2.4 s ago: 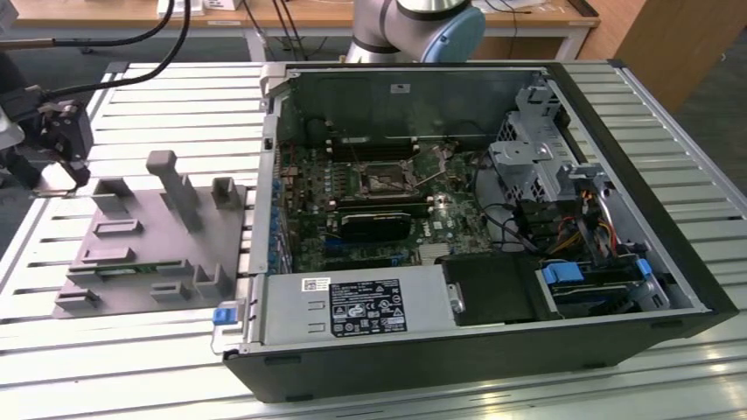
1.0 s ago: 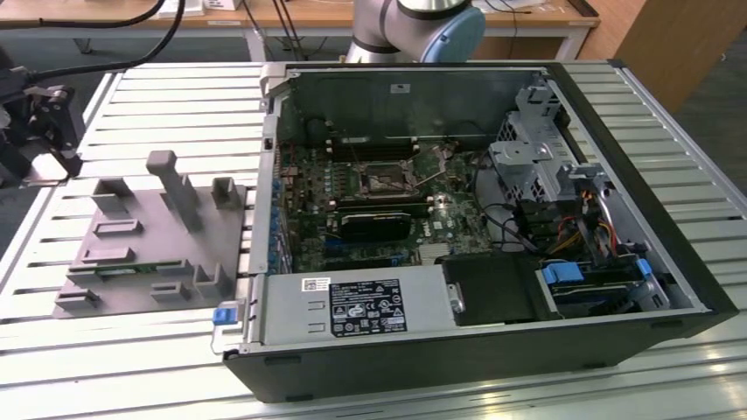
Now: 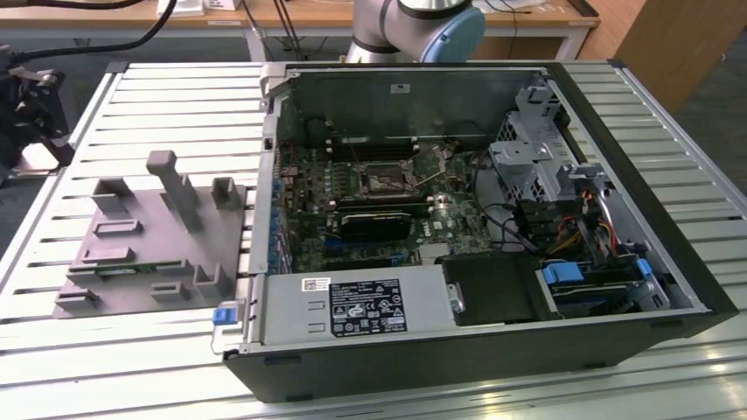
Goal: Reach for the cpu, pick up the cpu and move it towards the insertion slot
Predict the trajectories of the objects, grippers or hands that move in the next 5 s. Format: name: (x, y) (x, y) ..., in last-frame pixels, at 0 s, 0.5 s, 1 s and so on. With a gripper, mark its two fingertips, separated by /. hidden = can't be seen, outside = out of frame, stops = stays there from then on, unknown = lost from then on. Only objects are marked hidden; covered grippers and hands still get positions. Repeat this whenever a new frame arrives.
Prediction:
silver square CPU: (35, 160) (30, 155) (26, 150) (21, 145) (16, 139) (13, 134) (13, 131) (19, 131) (16, 125) (11, 119) (7, 112)
black two-finger gripper: (9, 162)/(64, 159) (6, 157)/(60, 153) (4, 151)/(55, 148) (1, 146)/(51, 142) (0, 140)/(46, 136) (0, 135)/(43, 131) (0, 132)/(43, 128) (0, 132)/(49, 128) (0, 127)/(46, 123) (0, 121)/(42, 117) (0, 114)/(37, 111)

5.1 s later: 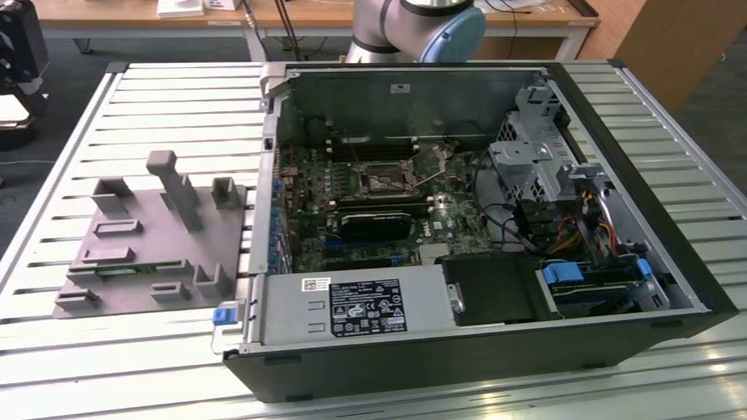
silver square CPU: (6, 111) (10, 109) (18, 108) (30, 108) (43, 108) (58, 107) (73, 107) (88, 106) (103, 106) (113, 106) (124, 105)
black two-finger gripper: (0, 113)/(36, 110) (0, 111)/(41, 108) (0, 111)/(50, 107) (3, 111)/(62, 107) (16, 111)/(76, 107) (30, 111)/(91, 107) (46, 110)/(105, 107) (61, 110)/(120, 107) (76, 110)/(134, 107) (87, 110)/(144, 107) (98, 110)/(154, 107)

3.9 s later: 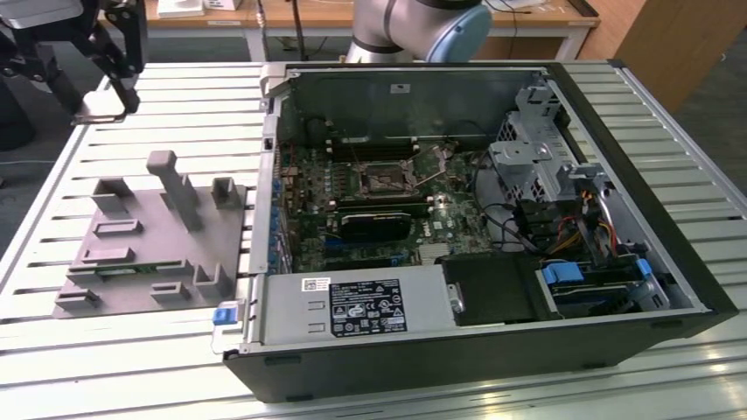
silver square CPU: (100, 106) (111, 106) (122, 105) (131, 105) (140, 105) (150, 105) (162, 105) (174, 104) (186, 104) (196, 104) (205, 104)
black two-finger gripper: (74, 110)/(132, 107) (85, 110)/(142, 107) (96, 110)/(152, 107) (105, 110)/(161, 107) (114, 110)/(170, 107) (124, 110)/(179, 107) (136, 109)/(190, 107) (148, 109)/(203, 107) (161, 109)/(215, 106) (171, 108)/(224, 106) (179, 108)/(233, 105)

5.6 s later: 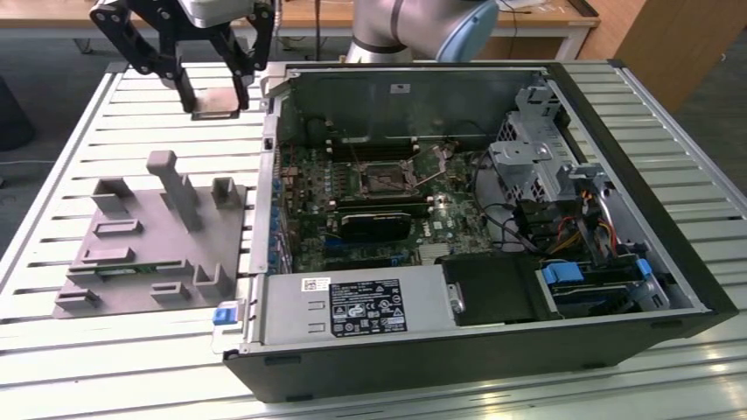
silver square CPU: (216, 103) (224, 103) (233, 102) (244, 102) (260, 101) (275, 100) (288, 100) (302, 100) (315, 99) (326, 98) (334, 94)
black two-finger gripper: (190, 107)/(243, 105) (198, 107)/(251, 104) (207, 107)/(260, 104) (218, 106)/(271, 104) (234, 106)/(286, 104) (249, 106)/(301, 104) (263, 105)/(315, 103) (277, 105)/(328, 102) (291, 104)/(342, 102) (302, 102)/(353, 100) (309, 99)/(360, 97)

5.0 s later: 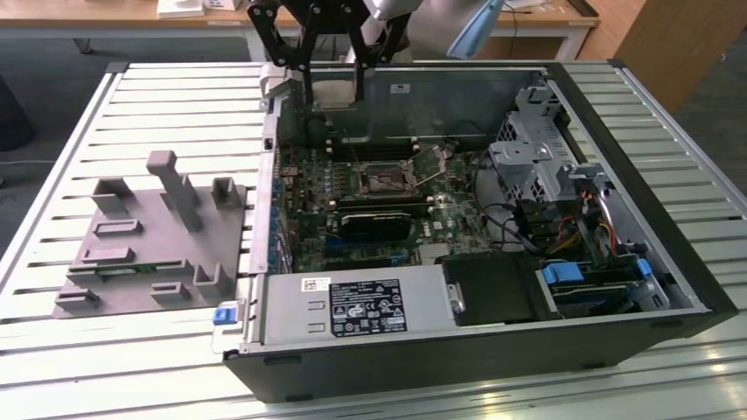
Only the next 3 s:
silver square CPU: (334, 94) (337, 91) (343, 87) (353, 82) (365, 80) (377, 79) (389, 78)
black two-finger gripper: (309, 99)/(360, 97) (313, 96)/(363, 94) (319, 92)/(368, 90) (329, 87)/(377, 85) (342, 86)/(389, 83) (354, 84)/(401, 82) (366, 83)/(412, 82)

